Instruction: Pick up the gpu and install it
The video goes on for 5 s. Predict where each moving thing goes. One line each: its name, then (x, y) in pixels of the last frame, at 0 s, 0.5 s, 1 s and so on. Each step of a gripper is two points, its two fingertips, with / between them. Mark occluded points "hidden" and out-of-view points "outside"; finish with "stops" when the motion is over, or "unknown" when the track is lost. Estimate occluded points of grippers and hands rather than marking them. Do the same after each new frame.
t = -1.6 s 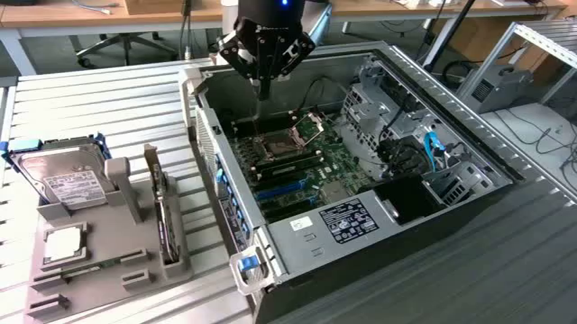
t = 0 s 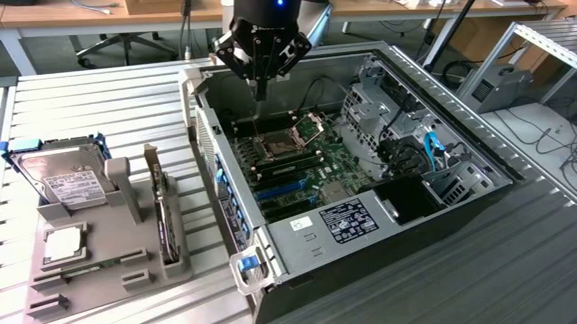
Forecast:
gripper: (260, 96)/(259, 96) (259, 96)/(259, 96) (258, 96)/(258, 96) (257, 96)/(257, 96) (255, 97)/(255, 97) (254, 97)/(254, 97) (253, 97)/(252, 97) (252, 97)/(251, 97) stops

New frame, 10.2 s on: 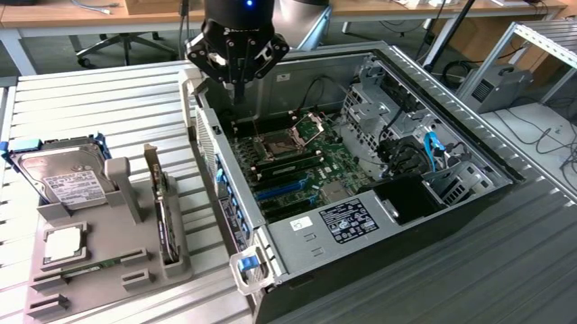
gripper: (238, 99)/(238, 99) (237, 100)/(237, 100) (236, 100)/(235, 100) (235, 100)/(234, 100) (233, 100)/(233, 100) (232, 101)/(232, 101) (231, 101)/(230, 101) stops

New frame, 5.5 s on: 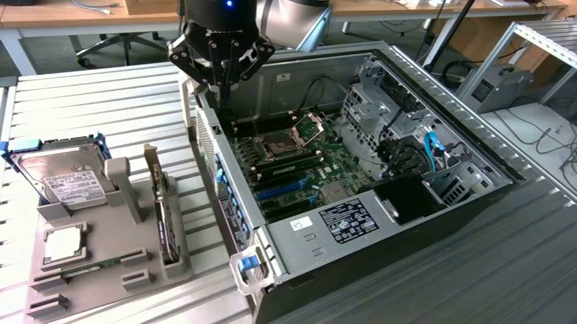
gripper: (225, 102)/(225, 102) (224, 102)/(223, 102) (215, 103)/(215, 103) (214, 104)/(214, 104) (213, 104)/(212, 104) (212, 104)/(211, 104) (210, 104)/(209, 104) (207, 105)/(207, 105) (205, 105)/(205, 105) stops

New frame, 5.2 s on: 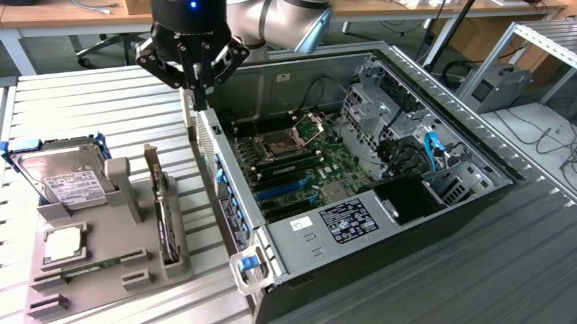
gripper: (201, 106)/(201, 106) (199, 106)/(199, 106) (198, 106)/(197, 106) (196, 107)/(196, 107) (195, 107)/(195, 107) (194, 107)/(194, 107) (193, 107)/(193, 107) stops

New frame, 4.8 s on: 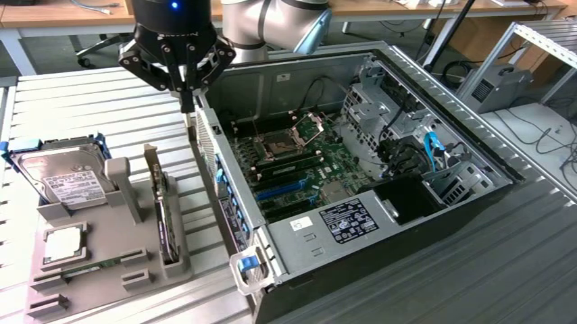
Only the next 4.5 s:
gripper: (189, 108)/(189, 108) (188, 108)/(187, 108) (186, 108)/(186, 108) (185, 108)/(184, 108) (184, 109)/(183, 109) (182, 109)/(182, 109) (181, 109)/(180, 109) (179, 109)/(179, 109) stops

